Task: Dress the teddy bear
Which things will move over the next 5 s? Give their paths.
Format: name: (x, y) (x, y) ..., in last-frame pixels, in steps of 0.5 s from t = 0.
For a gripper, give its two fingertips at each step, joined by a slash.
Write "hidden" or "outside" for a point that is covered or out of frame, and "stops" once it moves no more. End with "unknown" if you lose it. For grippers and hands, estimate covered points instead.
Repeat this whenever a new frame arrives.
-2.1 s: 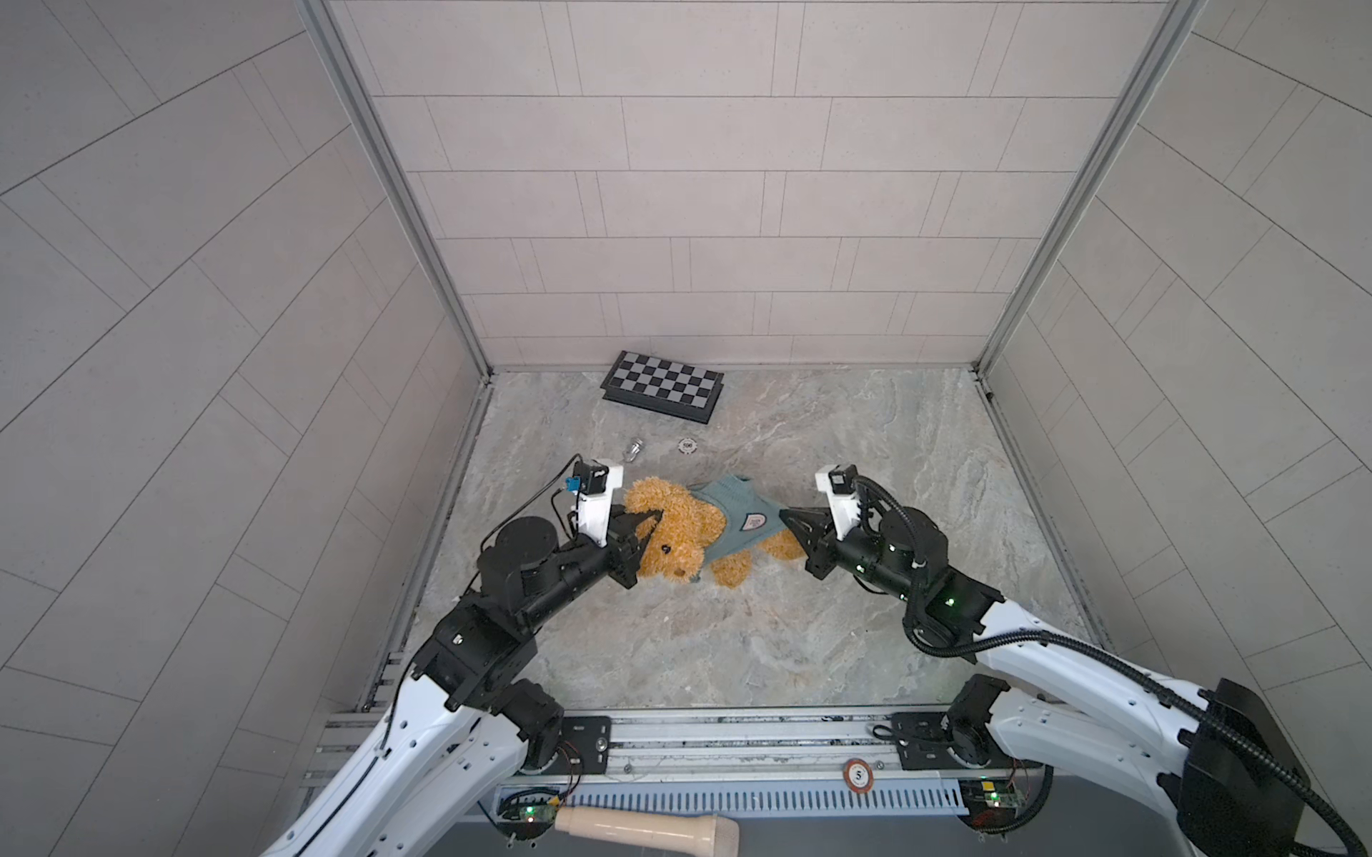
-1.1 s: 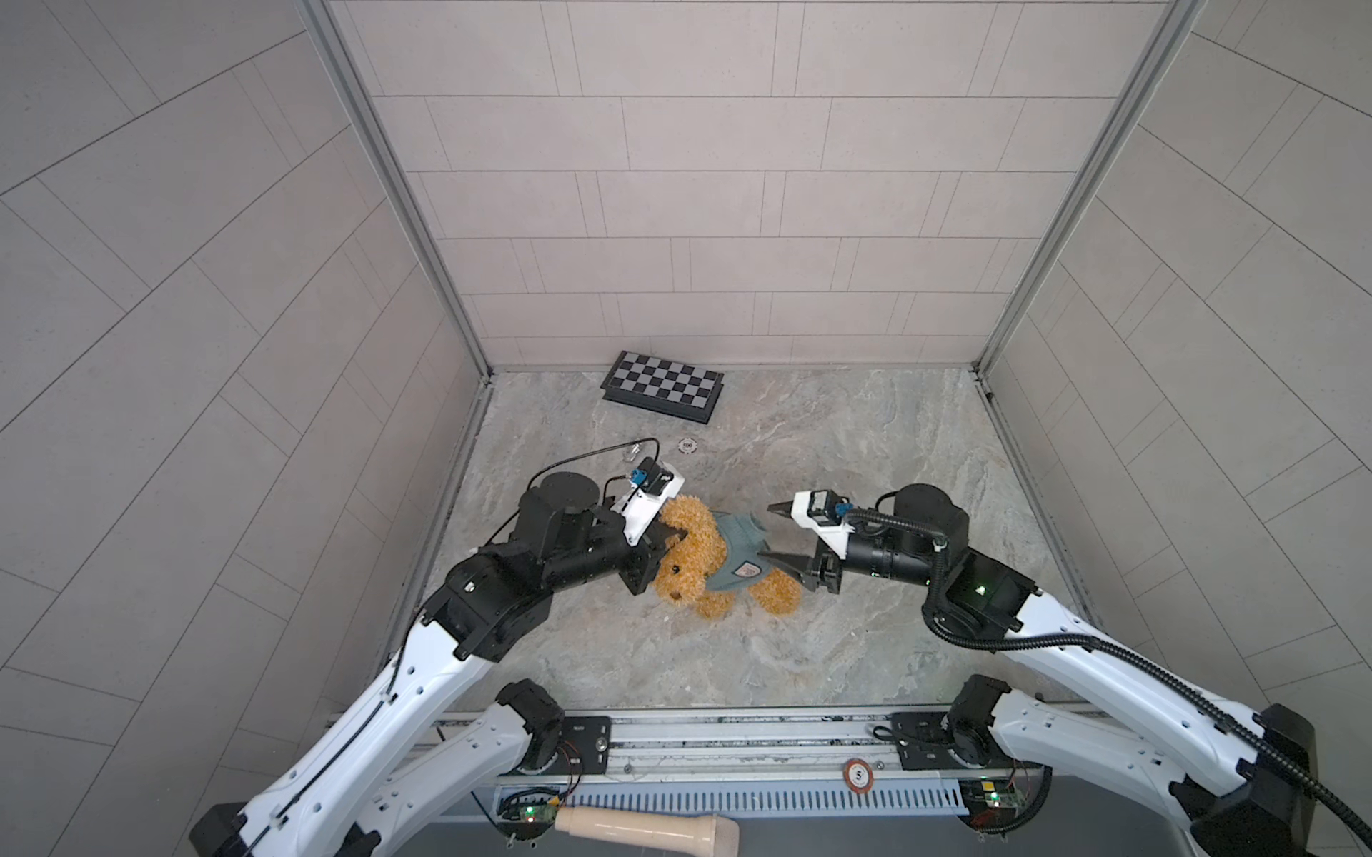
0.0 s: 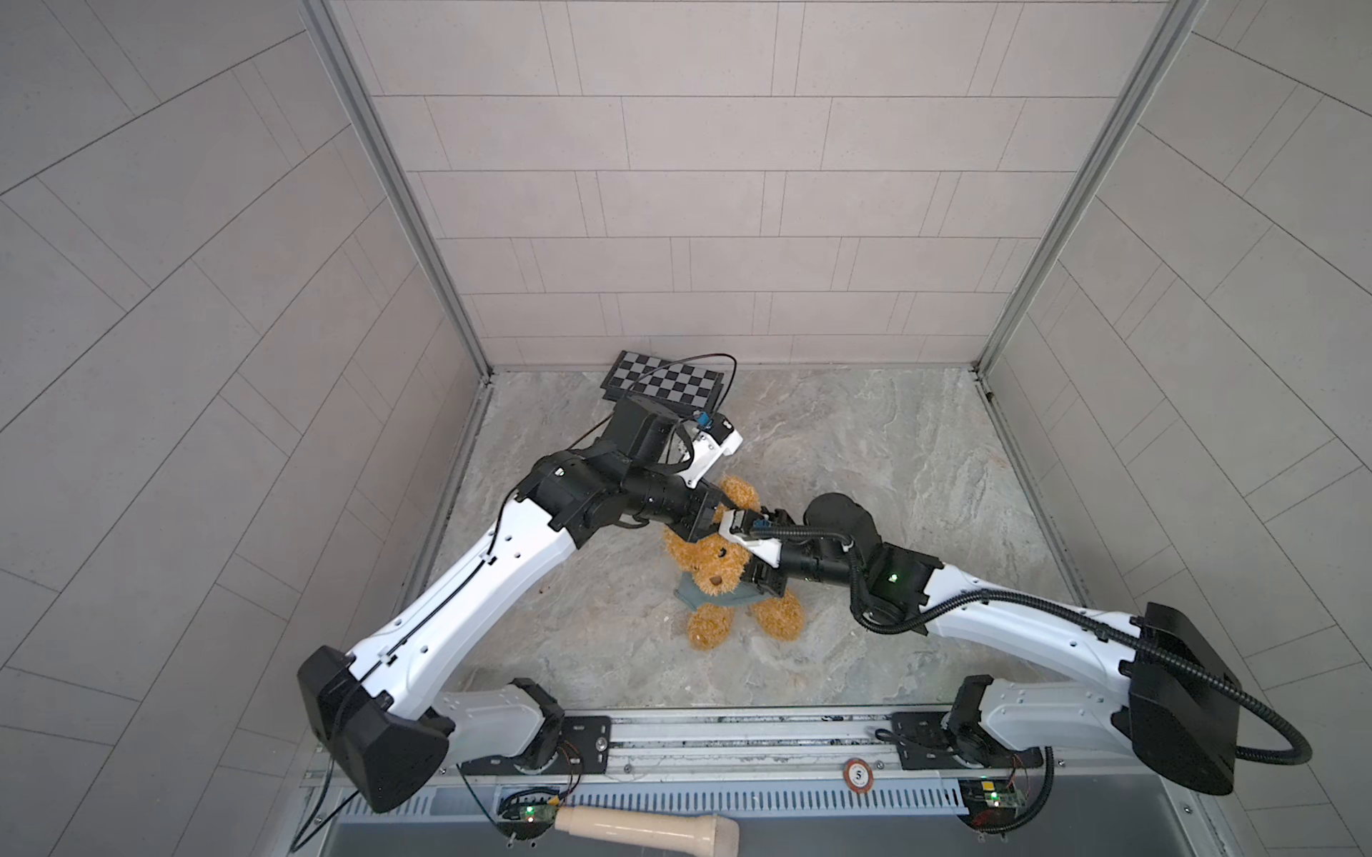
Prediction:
brown teddy bear: (727, 570) (757, 552) (767, 530) (770, 522) (772, 521) (774, 519) (776, 514) (779, 513) (786, 524) (709, 517) (721, 516)
grey-green knit sweater: (727, 585) (755, 567) (762, 545) (765, 537) (767, 536) (767, 532) (769, 529) (772, 528) (776, 541) (704, 510) (719, 510)
left gripper: (733, 503)/(722, 518) (723, 489)/(718, 498) (702, 538)/(701, 547) (727, 541)/(725, 550) (743, 532)/(741, 541) (750, 525)/(748, 536) (758, 519)/(754, 532) (757, 513)/(752, 528) (753, 524)/(750, 535) (714, 509)/(712, 520) (718, 504)/(716, 514)
right gripper: (733, 546)/(740, 574) (792, 550)/(788, 564) (803, 541)/(799, 552) (804, 537)/(800, 548) (804, 536)/(802, 546) (804, 532)/(802, 542) (802, 527)/(802, 540) (803, 526)/(802, 539) (814, 539)/(812, 552) (833, 484)/(802, 529) (760, 534)/(740, 565)

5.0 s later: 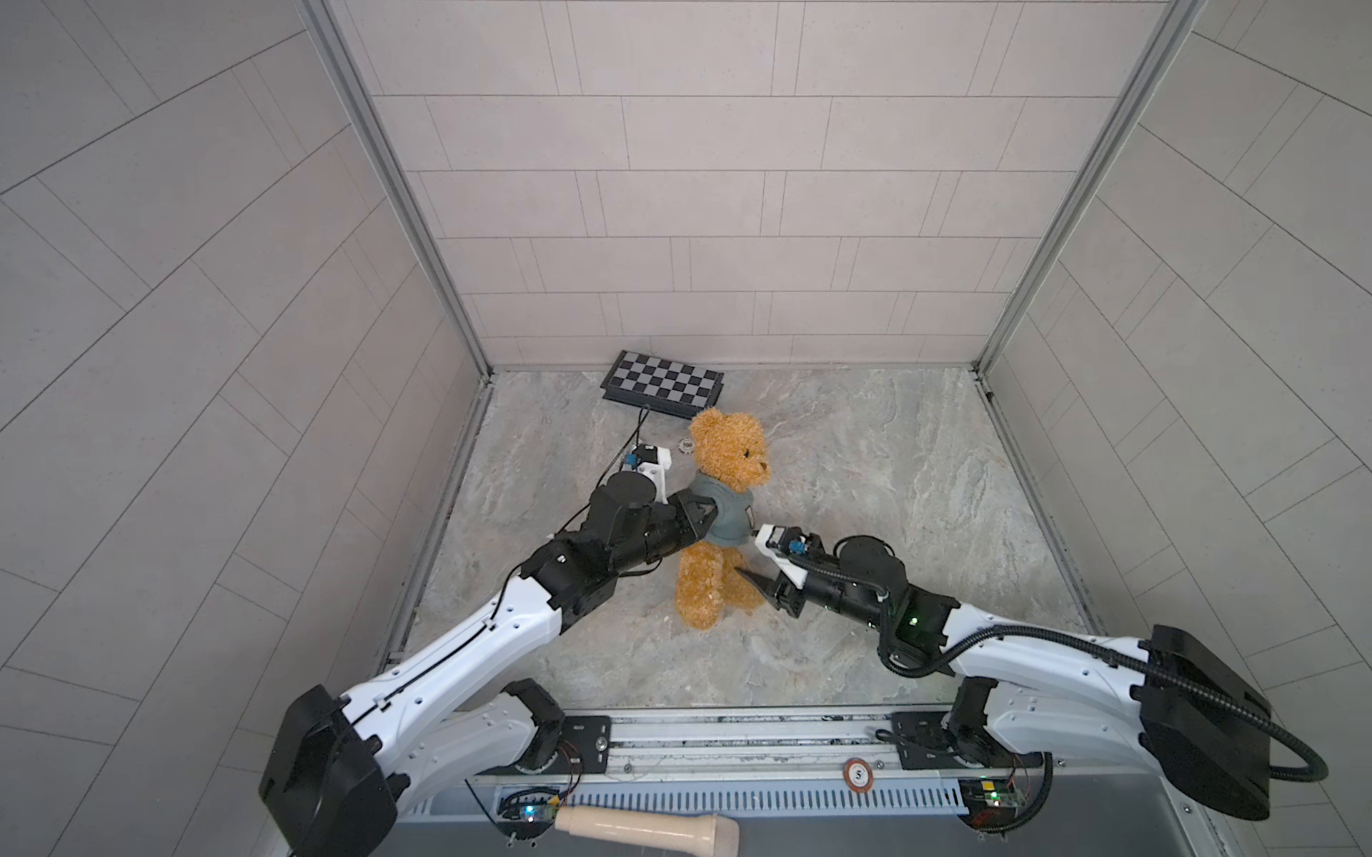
brown teddy bear: (722, 516) (724, 521) (728, 522) (730, 526) (731, 532) (731, 535) (712, 558) (728, 545) (755, 553) (773, 551) (787, 549)
grey-green knit sweater: (720, 510) (722, 512) (723, 512) (725, 515) (728, 520) (727, 524) (716, 545) (733, 532) (753, 540) (766, 543) (783, 548)
left gripper: (718, 503)/(716, 514) (725, 505)/(721, 518) (729, 507)/(725, 520) (727, 511)/(724, 522) (721, 515)/(719, 524) (719, 523)/(716, 532) (718, 540)/(716, 549) (727, 532)/(726, 541) (753, 545)/(751, 554) stops
right gripper: (755, 538)/(735, 568) (740, 528)/(731, 543) (741, 524)/(735, 538) (753, 523)/(747, 533) (769, 523)/(764, 530) (770, 526)/(766, 533) (797, 512)/(765, 549) (795, 492)/(765, 527) (789, 479)/(764, 519) (793, 517)/(786, 527) (815, 527)/(811, 539)

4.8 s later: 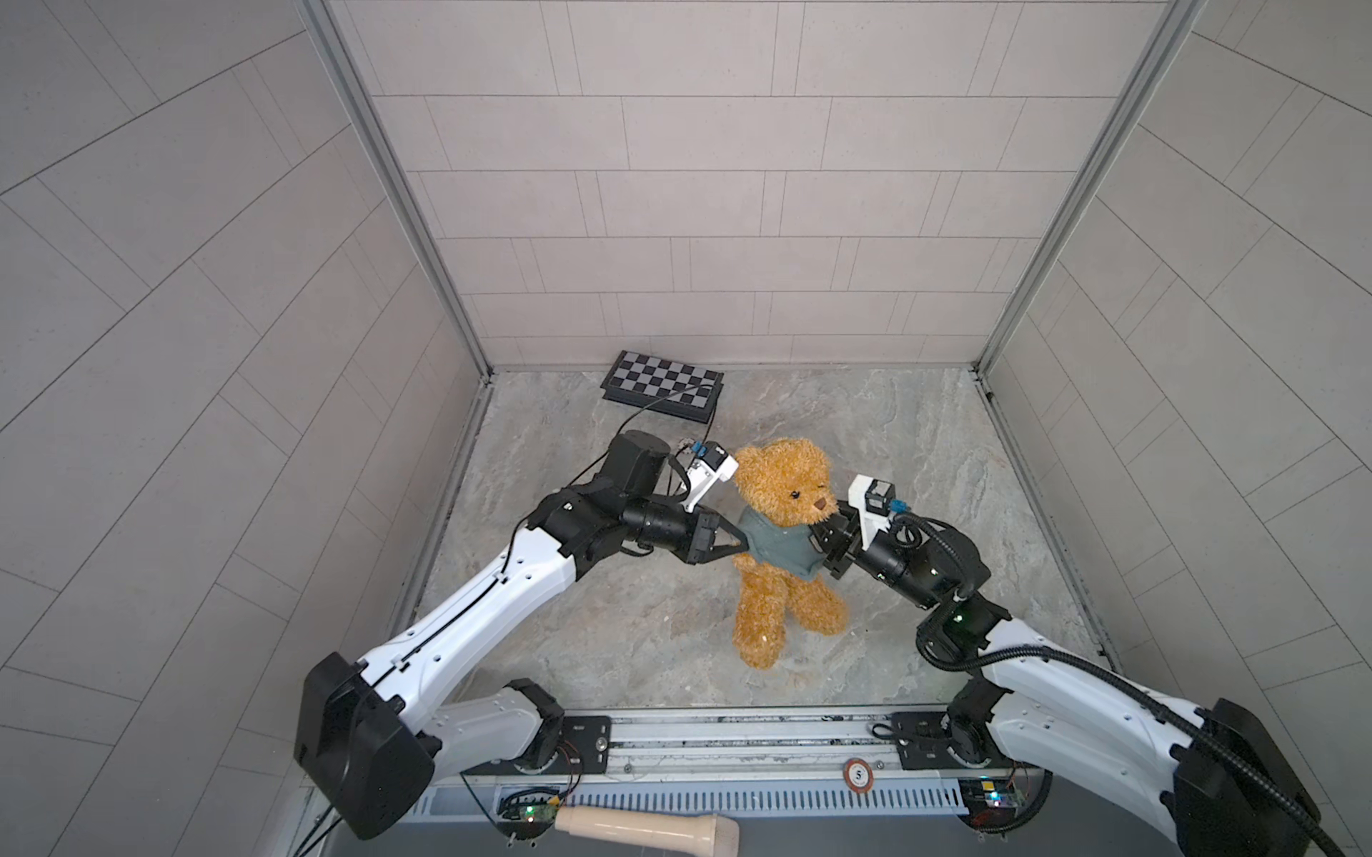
brown teddy bear: (785, 544) (791, 557) (790, 552) (789, 548) (791, 546) (782, 548) (773, 542) (764, 536) (755, 529) (747, 535) (740, 540)
grey-green knit sweater: (780, 544) (787, 555) (784, 550) (782, 546) (782, 546) (776, 544) (770, 537) (765, 530) (759, 523) (753, 525) (746, 528)
left gripper: (748, 538)/(748, 546) (746, 553)/(744, 559) (763, 554)/(761, 562) (772, 557)/(770, 566) (759, 546)/(755, 557) (744, 533)/(742, 542) (732, 533)/(730, 541) (721, 532)/(719, 541) (710, 531)/(707, 540) (716, 538)/(713, 551) (722, 546)/(718, 561)
right gripper: (815, 525)/(810, 536) (815, 531)/(812, 544) (812, 534)/(808, 560) (810, 536)/(808, 566) (819, 533)/(815, 568) (812, 536)/(808, 566) (808, 533)/(808, 559) (803, 531)/(807, 553) (798, 529)/(806, 546) (790, 526)/(802, 548) (783, 522)/(797, 550)

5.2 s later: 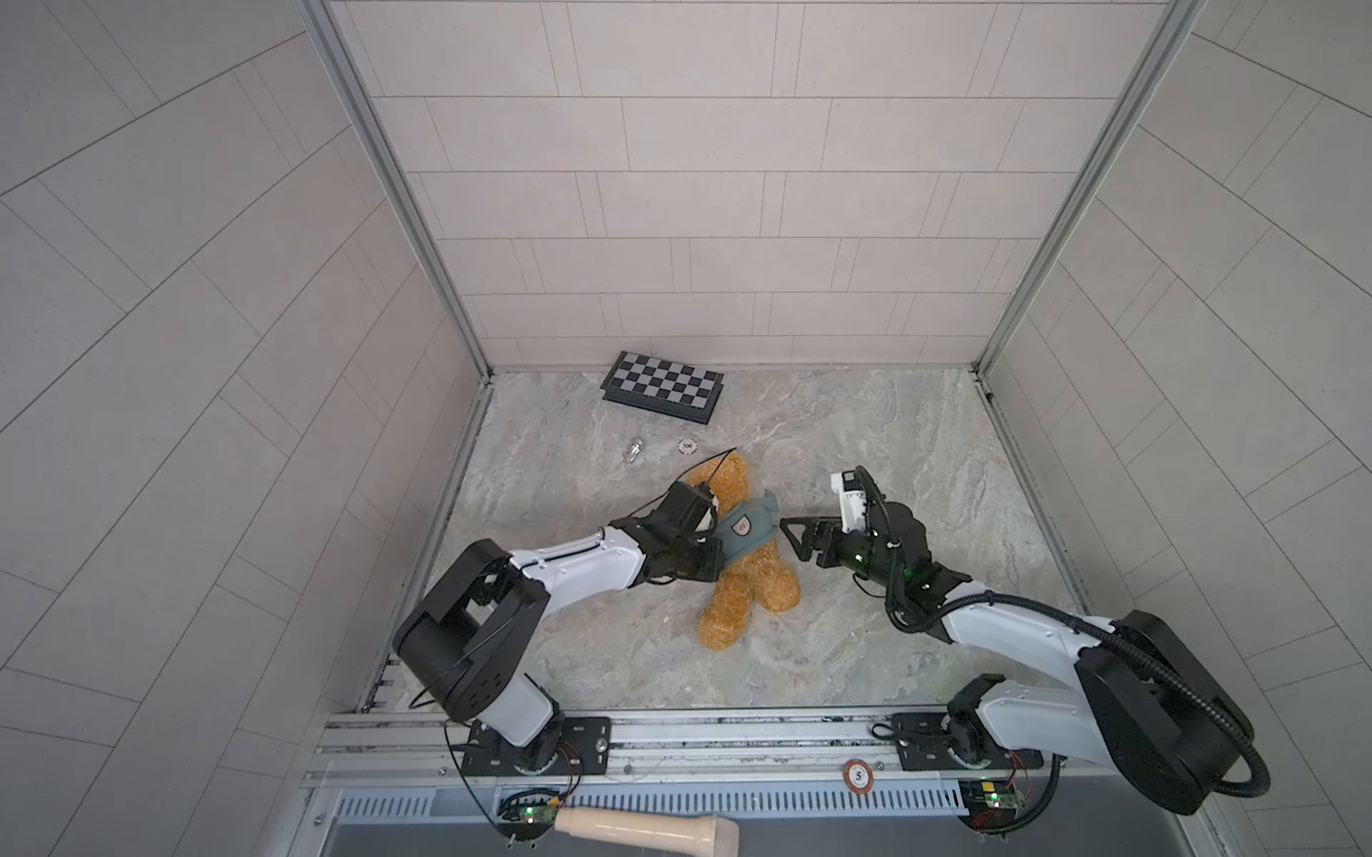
right gripper: (780, 521)/(795, 551) (746, 529)/(752, 546) (740, 544)/(744, 559) (749, 532)/(754, 545) (759, 519)/(764, 531) (748, 530)/(752, 540) (739, 561)/(744, 570) (754, 576)/(758, 585) (756, 583)/(753, 594) (750, 574)/(750, 595) (748, 564)/(754, 590)

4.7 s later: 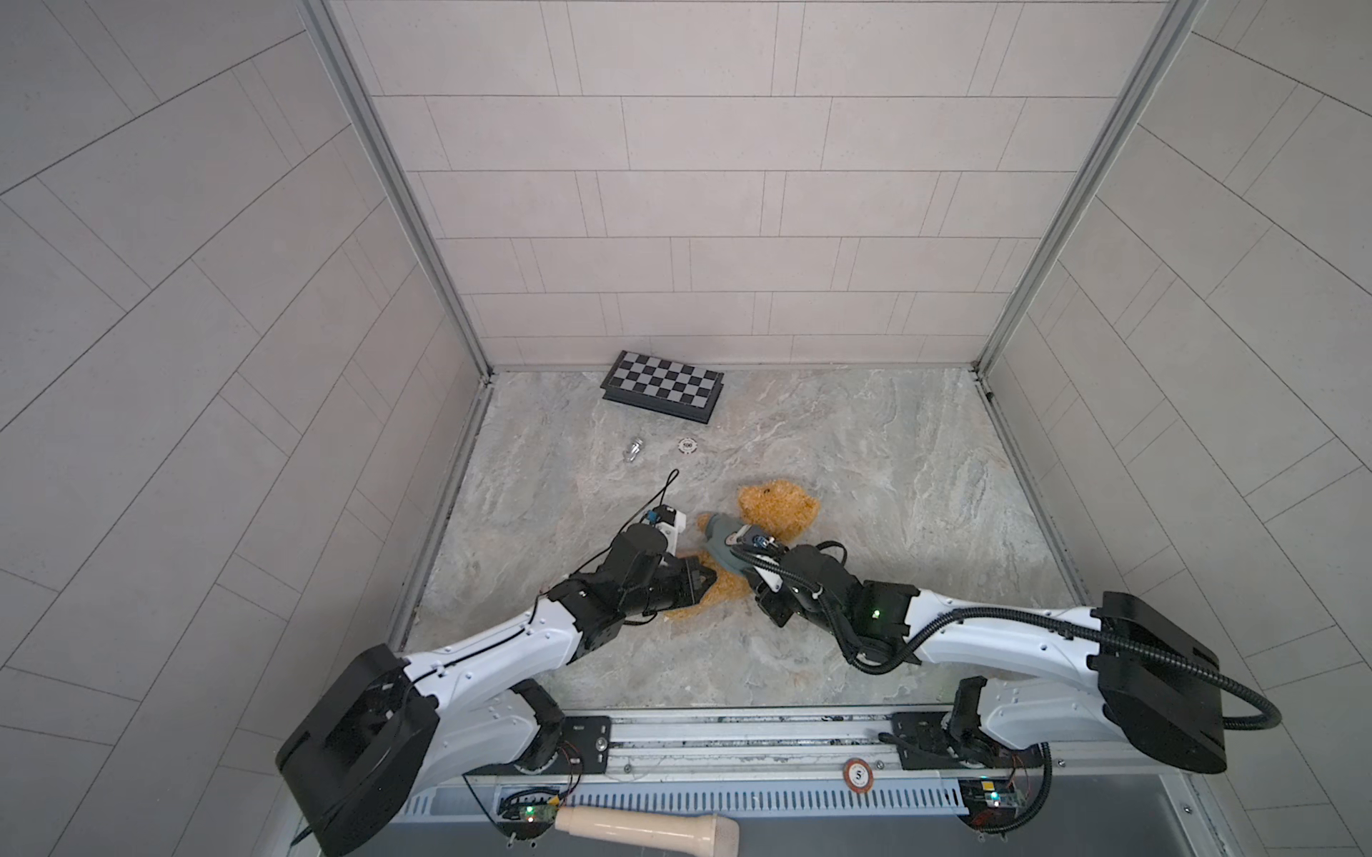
right gripper: (748, 566)/(752, 591) (748, 563)/(755, 589) (747, 559)/(754, 581) (746, 555)/(753, 573) (734, 555)/(740, 569) stops

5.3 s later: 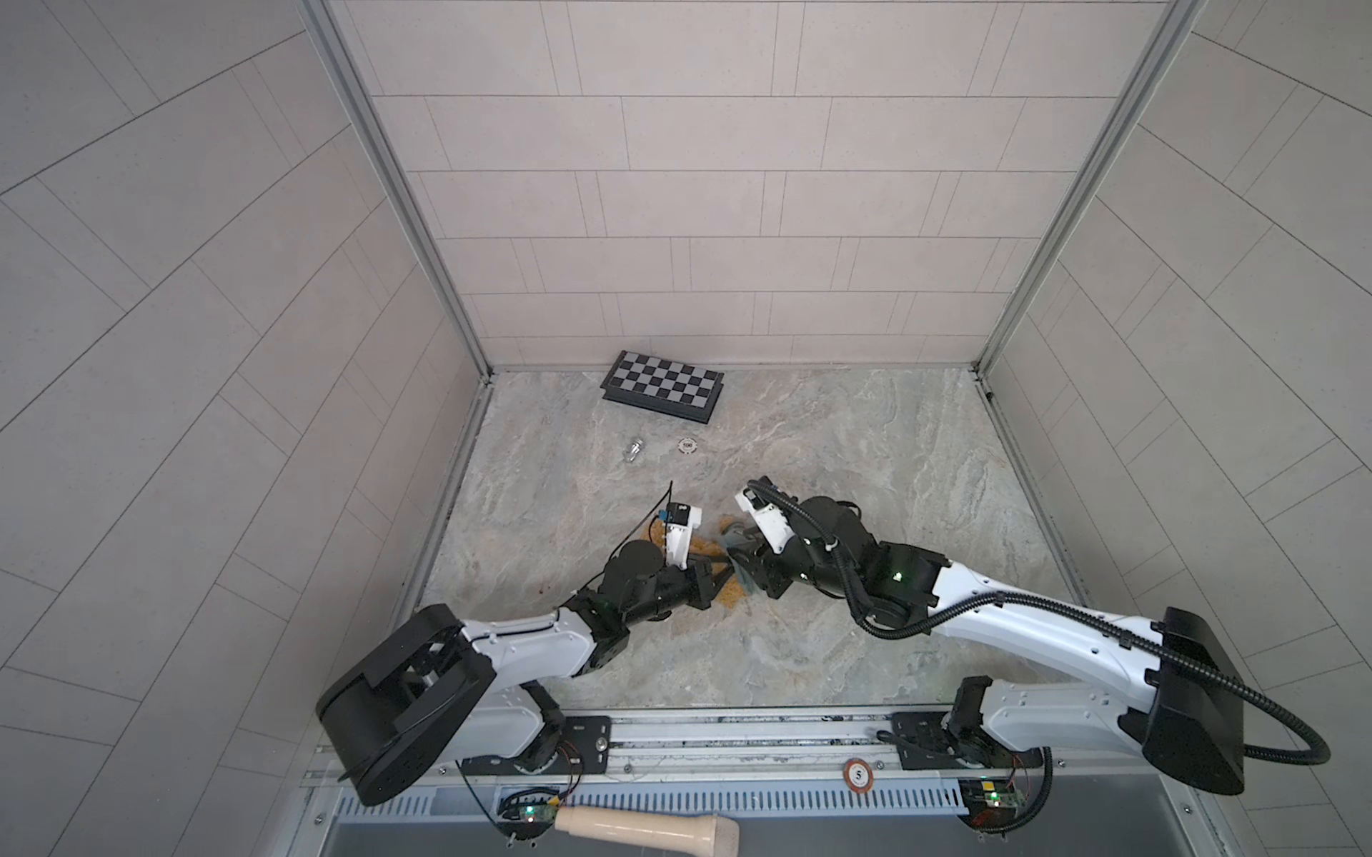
brown teddy bear: (740, 555) (740, 555) (739, 555) (738, 557) (741, 558) (746, 559) (765, 570) (767, 570) (774, 576) (774, 591) (761, 591)
grey-green knit sweater: (744, 553) (749, 555) (750, 555) (750, 555) (754, 557) (761, 559) (782, 574) (778, 572) (770, 576) (763, 591) (755, 593)
right gripper: (727, 542)/(733, 557) (728, 546)/(735, 562) (732, 547)/(738, 564) (740, 548)/(745, 565) (742, 545)/(747, 562) (740, 540)/(746, 557) (727, 523)/(735, 536) (720, 506)/(727, 516) (707, 495)/(716, 516) (731, 486)/(710, 508) (795, 531)/(795, 540)

